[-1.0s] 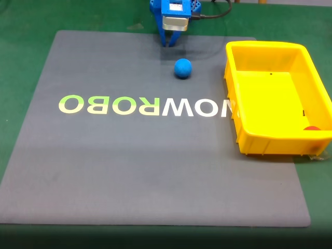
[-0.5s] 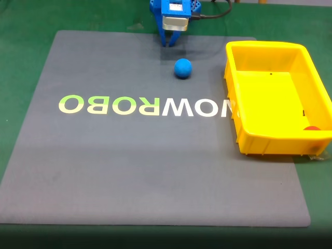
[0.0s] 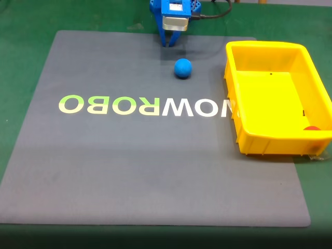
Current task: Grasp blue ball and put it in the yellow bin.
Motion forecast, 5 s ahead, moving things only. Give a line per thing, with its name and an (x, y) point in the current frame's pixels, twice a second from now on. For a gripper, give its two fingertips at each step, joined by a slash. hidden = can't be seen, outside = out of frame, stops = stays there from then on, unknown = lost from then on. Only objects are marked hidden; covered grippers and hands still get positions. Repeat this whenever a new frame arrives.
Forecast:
blue robot gripper: (164, 46)/(171, 46) (164, 46)/(171, 46) (164, 47)/(171, 47) (163, 49)/(188, 50) (162, 52)/(189, 52) (163, 60)/(191, 60) (168, 67)/(196, 66) (169, 71)/(197, 70) (171, 75)/(196, 74) (171, 76)/(188, 75) (171, 75)/(186, 75)

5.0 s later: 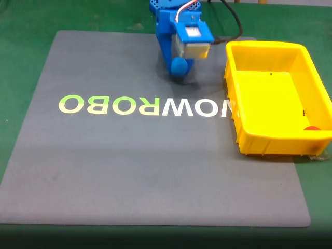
blue ball: (179, 66) (219, 50) (254, 37) (271, 40) (275, 71) (284, 97) (300, 108) (299, 106) stops
blue robot gripper: (171, 75)/(186, 75) (210, 60)/(227, 58) (246, 48)/(262, 45) (264, 52)/(280, 48) (272, 53)/(301, 38) (244, 50)/(269, 36) (197, 44)/(201, 43) (176, 51)/(181, 51) (173, 47)/(178, 47) (173, 47)/(180, 47) (173, 47)/(182, 47)

